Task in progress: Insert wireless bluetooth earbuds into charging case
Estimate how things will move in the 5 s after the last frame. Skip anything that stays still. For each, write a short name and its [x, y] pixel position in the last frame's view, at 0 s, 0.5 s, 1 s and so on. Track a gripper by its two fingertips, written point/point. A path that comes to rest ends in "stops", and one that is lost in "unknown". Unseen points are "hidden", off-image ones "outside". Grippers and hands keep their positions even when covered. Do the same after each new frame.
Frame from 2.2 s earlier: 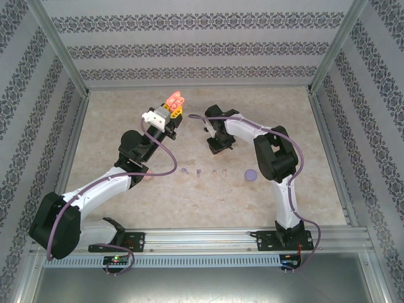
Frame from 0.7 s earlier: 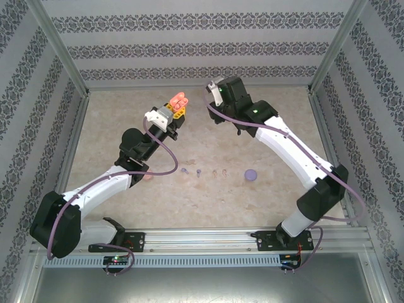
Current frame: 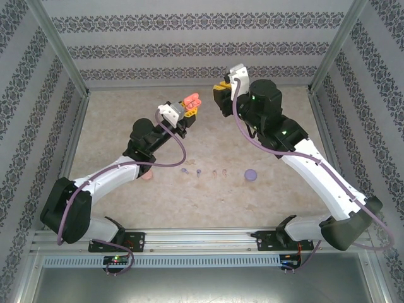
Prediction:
orange charging case: [192, 102] [197, 102] [199, 102] [199, 102] [199, 102] [199, 102] [199, 103] stops
orange earbud: hidden hidden hidden hidden hidden hidden [203, 100] [201, 103] [201, 104] [201, 106] [200, 107]
robot's left gripper: [193, 103]/[197, 107] [200, 103]/[204, 107] [201, 104]/[205, 108] [201, 104]/[205, 108] [201, 105]/[205, 109] [201, 105]/[205, 109] [201, 106]/[205, 110] stops
robot's right gripper: [215, 86]/[220, 83] [209, 90]/[213, 87] [205, 91]/[209, 88] [204, 93]/[208, 90] [205, 93]/[209, 90] [204, 95]/[208, 92] [202, 99]/[206, 96] [201, 101]/[205, 97] [200, 102]/[206, 97] [201, 104]/[208, 98] [202, 106]/[211, 99]

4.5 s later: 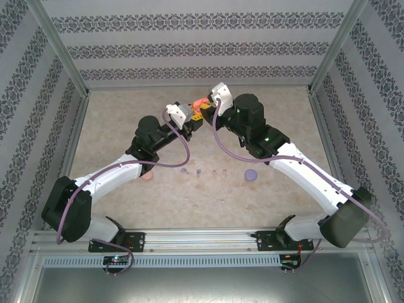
orange charging case: [201, 105] [201, 105] [201, 105] [202, 105] [201, 104] [202, 105] [209, 111] [214, 113] [217, 114] [218, 117] [216, 126]
orange earbud: [201, 106] [200, 107] [199, 109] [199, 110] [199, 109] [200, 109] [206, 115] [211, 116] hidden hidden hidden
robot's left gripper: [202, 107]/[205, 111] [203, 108]/[206, 112] [203, 108]/[206, 112] [203, 108]/[206, 112] [202, 106]/[206, 110] [203, 106]/[206, 110] [210, 114]/[212, 118] [215, 114]/[217, 119] [218, 115]/[220, 120] [219, 117]/[221, 121] [215, 118]/[218, 120]
robot's right gripper: [201, 104]/[209, 99] [202, 106]/[211, 99] [202, 108]/[212, 101] [204, 113]/[214, 106] [210, 115]/[220, 108] [217, 96]/[232, 91] [212, 86]/[224, 86] [212, 87]/[214, 88] [214, 107]/[215, 107] [240, 108]/[244, 110] [240, 131]/[252, 138]

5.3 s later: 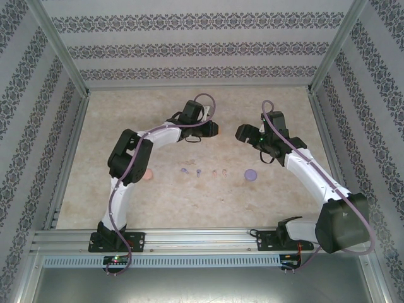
robot's left gripper: [216, 129]/[219, 129] [214, 133]/[221, 131] [204, 134]/[214, 131] [183, 116]/[198, 116] [159, 119]/[182, 119] [148, 122]/[172, 120] [145, 124]/[169, 123] [145, 125]/[169, 125] [149, 128]/[172, 128] [149, 136]/[171, 135] [149, 145]/[170, 141]
robot's right gripper: [239, 132]/[256, 139] [242, 132]/[262, 140] [251, 135]/[273, 142] [246, 157]/[267, 161] [243, 165]/[263, 168] [244, 173]/[263, 172] [241, 174]/[258, 171] [240, 177]/[254, 175] [240, 177]/[255, 175] [241, 177]/[252, 176] [237, 170]/[248, 170]

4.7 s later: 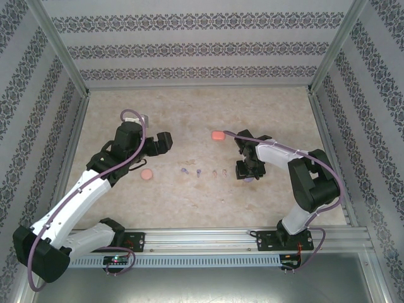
round purple charging case: [248, 176] hidden hidden hidden hidden [193, 124] [193, 122] [193, 122] [193, 122] [193, 122] [197, 124]
robot's left gripper: [147, 139]/[169, 136] [155, 145]/[175, 142] [171, 137]/[188, 139] [181, 135]/[194, 136] [187, 128]/[194, 129] [190, 124]/[195, 125] [192, 123]/[195, 123] [192, 120]/[194, 121] [191, 119]/[192, 119] [193, 124]/[194, 124] [196, 126]/[197, 126]
robot's right gripper: [241, 177]/[252, 176] [229, 153]/[239, 155] [211, 130]/[220, 135] [200, 120]/[205, 128] [193, 116]/[197, 126] [189, 117]/[194, 126] [189, 116]/[193, 125] [189, 114]/[193, 123] [188, 108]/[194, 124] [215, 103]/[225, 116] [206, 119]/[217, 119]

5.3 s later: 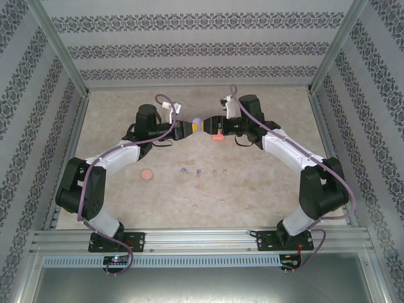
round purple charging case: [198, 124] [196, 123] [197, 119] [199, 116] [199, 116] [201, 116] [205, 115] [209, 114] [209, 120] [206, 128] [204, 127]
robot's left gripper: [196, 126]/[198, 126] [195, 125]/[197, 126] [196, 121]/[197, 122] [198, 119]/[199, 119] [198, 119]/[199, 119] [199, 119]/[200, 120] [199, 118]/[200, 119] [194, 116]/[201, 118] [195, 111]/[203, 117] [197, 123]/[202, 126] [198, 127]/[202, 129]
robot's right gripper: [202, 125]/[212, 124] [201, 122]/[210, 122] [210, 124]/[217, 126] [206, 118]/[210, 118] [205, 115]/[209, 116] [203, 118]/[206, 119] [203, 117]/[203, 117] [210, 115]/[210, 115] [216, 119]/[216, 119] [211, 126]/[211, 126] [206, 124]/[206, 124]

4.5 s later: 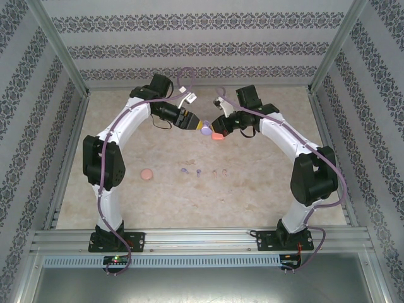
round purple charging case: [206, 128] [204, 127] [201, 126] [201, 126] [199, 125] [196, 123] [182, 111] [163, 101] [138, 92] [133, 90] [133, 88]
robot's left gripper: [197, 123]/[202, 126] [198, 127]/[202, 129] [199, 128]/[202, 130] [200, 130]/[202, 131] [201, 130]/[201, 131] [196, 127]/[197, 127] [183, 114]/[185, 116] [164, 103]/[168, 105] [138, 93]/[142, 93] stops
robot's right gripper: [211, 126]/[211, 126] [206, 124]/[207, 124] [205, 125]/[205, 124] [204, 124]/[204, 124] [204, 125]/[204, 125] [212, 120]/[220, 116] [205, 138]/[217, 136] [193, 160]/[205, 158] [179, 168]/[190, 163] [181, 170]/[190, 166] [179, 171]/[186, 167]

